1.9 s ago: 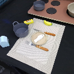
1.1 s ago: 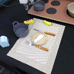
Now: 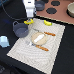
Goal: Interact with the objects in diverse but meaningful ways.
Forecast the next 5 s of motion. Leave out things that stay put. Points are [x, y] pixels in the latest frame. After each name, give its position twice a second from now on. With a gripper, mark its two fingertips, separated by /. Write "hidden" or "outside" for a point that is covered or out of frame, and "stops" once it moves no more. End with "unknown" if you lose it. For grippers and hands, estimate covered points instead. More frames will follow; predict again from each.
yellow butter box: [29, 22] [29, 22] [29, 22] [29, 21] [30, 20] [32, 15] [30, 13] [28, 20] [26, 29] [22, 37] [18, 44]
gripper: [30, 19]/[29, 13] [30, 21]/[28, 15] [30, 23]/[28, 18] [29, 22]/[28, 20] [31, 20]/[30, 18] [32, 14]/[31, 13] [31, 12]/[29, 10] [28, 17]/[28, 15] [27, 28]/[26, 25] [24, 36]/[24, 33] [22, 43]/[22, 40]

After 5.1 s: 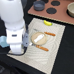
yellow butter box: [17, 46] [18, 47] [19, 48] [20, 48] stops
gripper: [21, 45]/[21, 41] [19, 48]/[20, 44] [22, 51]/[23, 40] [23, 44]/[25, 33] [32, 34]/[32, 25] [37, 33]/[36, 24] [39, 34]/[37, 26] [41, 36]/[39, 28] [42, 38]/[39, 30] [41, 39]/[38, 31] [41, 40]/[39, 33]

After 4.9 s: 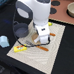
white toy fish: [39, 38] [39, 38] [41, 36] [40, 31] [39, 25] [40, 14] [40, 12] [36, 18] [36, 23] [37, 24] [37, 24]
gripper: [41, 40]/[38, 33] [40, 38]/[39, 35] [43, 37]/[43, 34] [44, 33]/[43, 30] [42, 24]/[40, 22] [43, 14]/[41, 11] [42, 12]/[40, 10] [38, 17]/[36, 15] [38, 18]/[35, 17] [41, 17]/[36, 12] [40, 19]/[39, 13]

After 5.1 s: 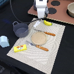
yellow toy banana: [48, 23] [48, 23] [48, 23] [48, 23] [48, 23] [48, 23] [48, 24] [47, 24] [45, 25] [44, 23] [42, 18]
gripper: [41, 19]/[40, 13] [42, 19]/[44, 13] [41, 20]/[46, 15] [41, 21]/[47, 16] [42, 21]/[49, 18] [41, 22]/[49, 18] [41, 24]/[48, 21] [41, 26]/[48, 23] [42, 26]/[46, 24] [43, 24]/[45, 24] [41, 17]/[43, 17]

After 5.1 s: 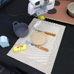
yellow toy banana: [42, 16] [36, 17] [33, 18] [31, 19] [29, 20] stops
gripper: [40, 17]/[42, 16] [34, 16]/[36, 16] [29, 19]/[30, 18] [27, 15]/[29, 15] [25, 12]/[32, 9] [20, 8]/[28, 4] [12, 12]/[20, 7] [6, 19]/[11, 12] outside/[3, 16] [1, 29]/[4, 21] [3, 34]/[6, 24]

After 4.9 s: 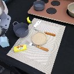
light blue carton: [4, 42] [4, 42] [4, 42] [4, 42] [4, 42] [4, 43] [3, 44] [10, 39] [17, 34] [26, 28] [35, 21]
gripper: [3, 33]/[6, 24] [4, 37]/[6, 27] [3, 40]/[5, 30] [4, 42]/[5, 33] [4, 44]/[3, 35] [2, 46]/[0, 39] [0, 47]/outside [1, 45]/outside [10, 37]/[8, 31] [24, 28]/[21, 24] [34, 21]/[30, 17]

